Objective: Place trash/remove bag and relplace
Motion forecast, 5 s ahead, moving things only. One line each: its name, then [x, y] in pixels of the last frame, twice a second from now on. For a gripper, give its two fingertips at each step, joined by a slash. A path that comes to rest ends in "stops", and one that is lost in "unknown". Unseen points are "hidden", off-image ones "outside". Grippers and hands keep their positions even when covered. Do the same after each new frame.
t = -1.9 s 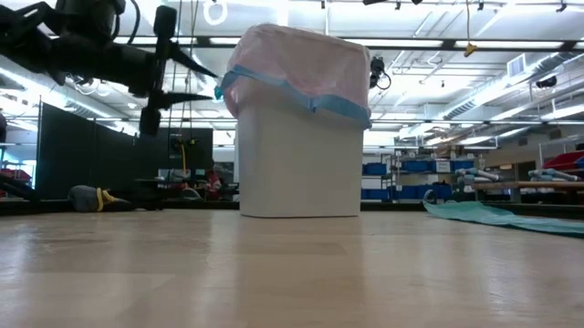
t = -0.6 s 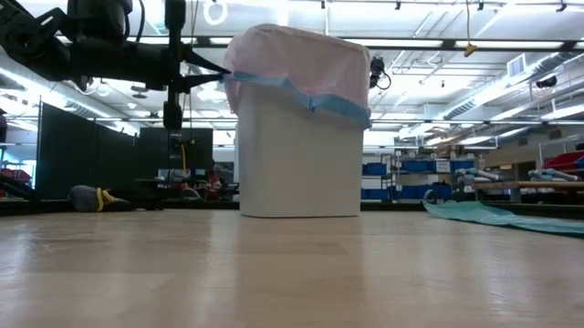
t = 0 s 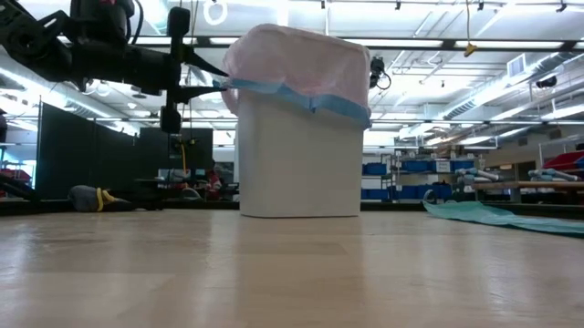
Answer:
white trash bin: [300, 123] [300, 123] [300, 123] [300, 123] [300, 123] [300, 123] [300, 123] [299, 123] [293, 123] [284, 122] [278, 123]
pink trash bag with blue drawstring: [298, 98] [298, 98] [298, 98] [297, 98] [297, 98] [297, 98] [297, 98] [297, 97] [293, 91] [285, 87] [281, 86]
robot's left gripper: [228, 90]/[229, 77] [229, 86]/[230, 72] [218, 102]/[220, 89] [221, 93]/[222, 85] [219, 94]/[219, 87] [216, 100]/[218, 87] [219, 100]/[221, 87] [218, 81]/[218, 81] [222, 15]/[222, 15] outside outside
robot's right gripper: outside outside outside outside outside outside outside outside [373, 36]/[384, 42] [367, 30]/[370, 32] [342, 21]/[342, 21]

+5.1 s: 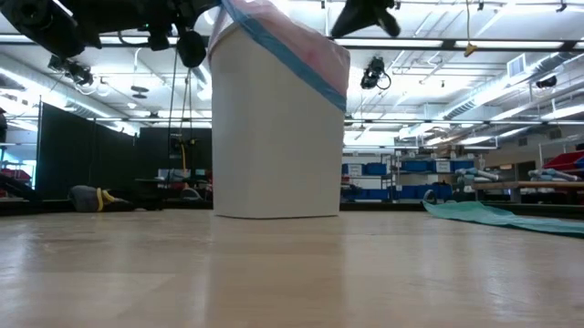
white trash bin: [277, 123] [287, 122] [284, 118] [270, 119] [263, 121] stops
pink trash bag with blue drawstring: [280, 86] [287, 75] [282, 65] [268, 58] [267, 54] [266, 52] [266, 51] [266, 51] [266, 51] [267, 47] [275, 31]
robot's right gripper: [332, 22]/[332, 22] [313, 51]/[313, 51] outside [355, 22]/[357, 24] [364, 20]/[367, 23] [348, 1]/[357, 14] outside/[353, 1] outside/[346, 7] outside/[343, 6] [335, 7]/[335, 8] outside

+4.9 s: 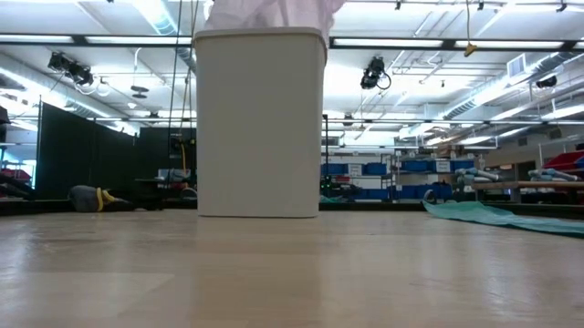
pink trash bag with blue drawstring: [271, 36] [288, 9] [308, 4] [311, 2] [282, 3] [230, 9] [242, 13] [249, 15] [252, 16] stops

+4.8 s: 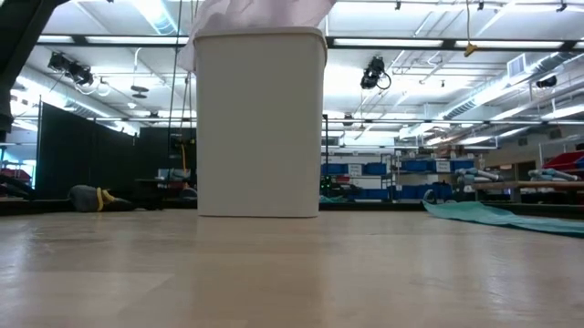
pink trash bag with blue drawstring: [255, 16] [252, 19] [250, 22] [248, 26] [250, 27] [255, 28] [259, 29] stops

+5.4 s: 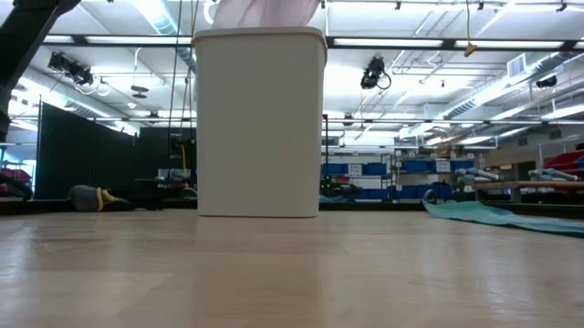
pink trash bag with blue drawstring: [260, 29] [256, 26] [241, 26] [226, 31] [192, 47] [126, 78] [132, 109] [150, 137] [145, 146] [140, 157] [140, 156]
robot's left gripper: outside outside outside outside outside outside outside outside [166, 28]/[170, 20] [137, 99]/[142, 100] [127, 107]/[130, 110]

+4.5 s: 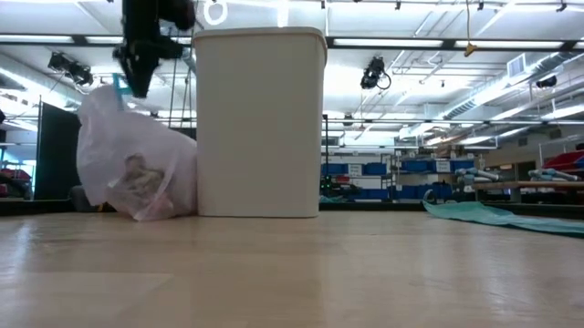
pink trash bag with blue drawstring: [140, 157] [140, 156] [140, 155] [138, 157] [133, 164] stops
green trash bag: [516, 219] [516, 219] [516, 219] [516, 219] [516, 219] [516, 219] [516, 219] [516, 219] [516, 219] [518, 218] [518, 201]
robot's left gripper: [137, 99]/[142, 100] [127, 107]/[130, 110] [153, 57]/[158, 60] [140, 36]/[146, 43] [196, 40]/[205, 31] [246, 23]/[253, 5] [251, 15]/outside [251, 15]/outside [251, 15]/outside [251, 17]/outside outside
robot's right gripper: outside outside outside outside/[364, 3] [391, 33]/[399, 39] [480, 144]/[498, 145] [555, 162]/outside outside outside outside outside

